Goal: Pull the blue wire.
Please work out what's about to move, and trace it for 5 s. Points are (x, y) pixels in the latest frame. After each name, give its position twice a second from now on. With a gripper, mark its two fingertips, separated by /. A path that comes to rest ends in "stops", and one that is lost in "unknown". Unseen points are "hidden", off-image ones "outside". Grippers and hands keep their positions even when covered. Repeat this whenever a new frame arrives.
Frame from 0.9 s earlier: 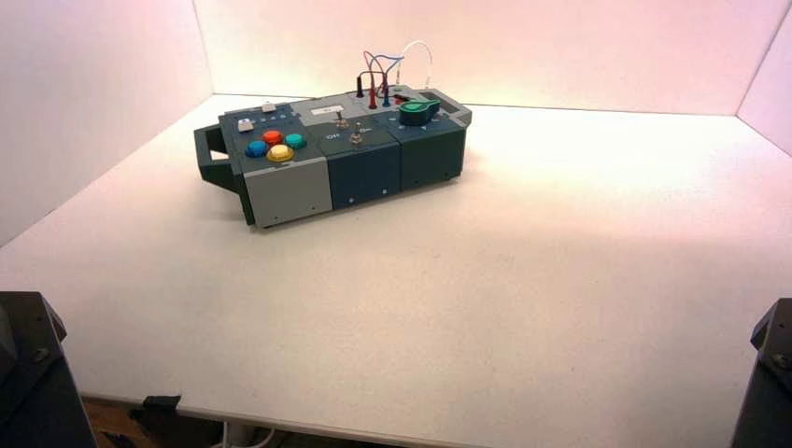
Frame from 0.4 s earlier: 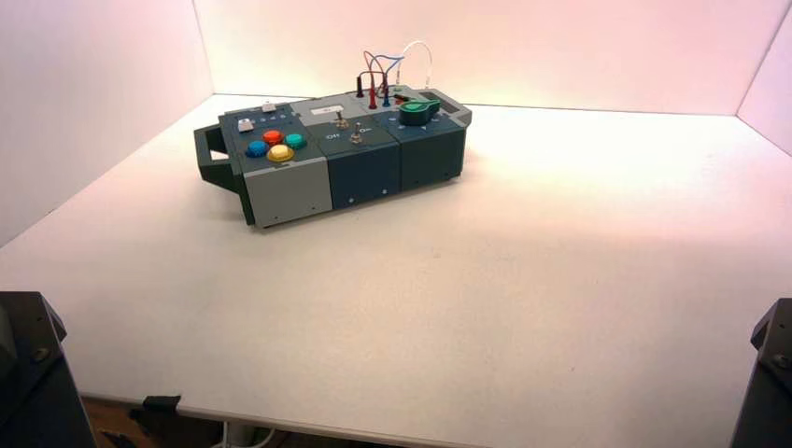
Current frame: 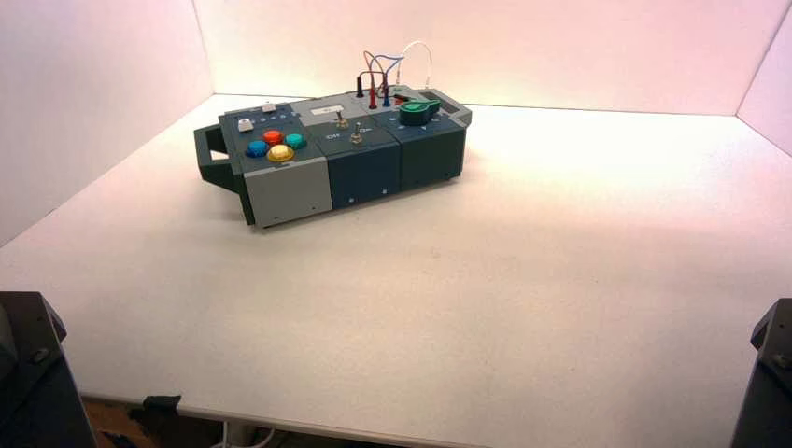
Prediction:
control box with buttons and handles: (337, 153) (337, 153) (337, 153) (337, 153) (337, 153) (337, 153) (337, 153) (338, 153) (354, 153) (377, 157) (394, 162)
blue wire with plugs: (385, 79) (385, 79) (385, 79) (385, 79) (385, 79) (385, 79) (386, 79) (386, 79) (406, 83) (436, 92) (457, 98)
robot's left gripper: outside (163, 13)/(186, 7) (186, 66)/(187, 66) (188, 113)/(188, 113) (206, 134)/(207, 134) (198, 149)/(198, 149) (209, 148)/(209, 148) (222, 157)/(222, 157) (242, 147)/(242, 147) (262, 148)/(262, 148) (276, 158)/(276, 158)
robot's right gripper: outside outside (485, 5)/(485, 5) (457, 57)/(457, 57) (444, 76)/(445, 76) (441, 92)/(442, 92) (440, 100)/(441, 100) (449, 110)/(449, 110) (471, 119)/(471, 119) (500, 138)/(500, 138) (519, 152)/(519, 152)

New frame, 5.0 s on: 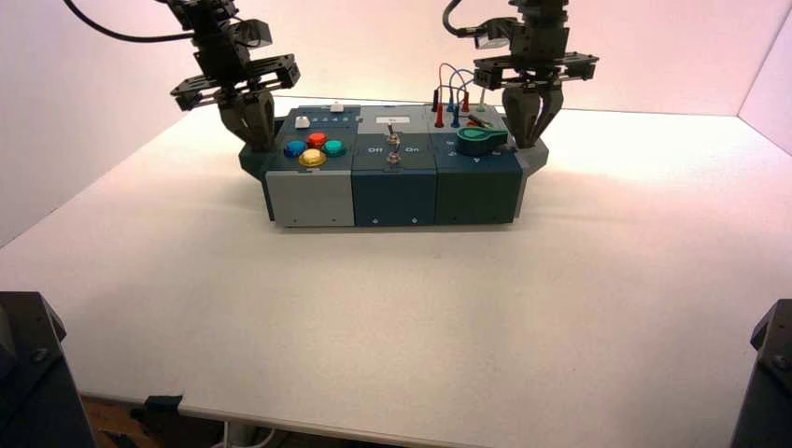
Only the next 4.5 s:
control box with buttons and handles: (394, 162) (406, 163) (429, 163) stops
blue wire with plugs: (457, 98) (470, 100) (490, 99) (490, 99) (490, 99) (490, 99) (490, 99) (490, 99) (490, 99) (489, 87)
robot's left gripper: (276, 158)/(276, 158) (284, 152)/(284, 152) (305, 108)/(305, 108) (298, 38)/(298, 38) outside outside stops
robot's right gripper: (519, 152)/(519, 152) (518, 136)/(518, 136) (522, 100)/(522, 100) (514, 84)/(521, 83) (474, 100)/(528, 93) (463, 111)/(515, 103) (469, 110)/(522, 102) (476, 110)/(504, 106) (485, 110)/(491, 109) (489, 83)/(495, 82)

